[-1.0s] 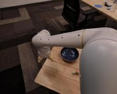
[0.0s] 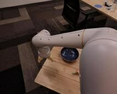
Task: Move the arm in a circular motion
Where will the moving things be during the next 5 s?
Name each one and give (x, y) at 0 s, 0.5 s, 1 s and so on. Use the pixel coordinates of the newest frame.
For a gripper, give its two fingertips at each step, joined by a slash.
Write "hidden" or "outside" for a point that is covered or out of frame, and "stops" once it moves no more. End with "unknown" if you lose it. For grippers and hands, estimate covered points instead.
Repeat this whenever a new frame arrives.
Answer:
robot's right gripper: (41, 62)/(52, 61) (41, 62)/(52, 61) (41, 62)/(52, 61) (41, 62)/(53, 61) (43, 58)/(54, 57) (43, 50)/(53, 48) (51, 42)/(60, 39) (63, 42)/(73, 40) (67, 51)/(79, 50) (57, 65)/(70, 62) (41, 67)/(52, 60)

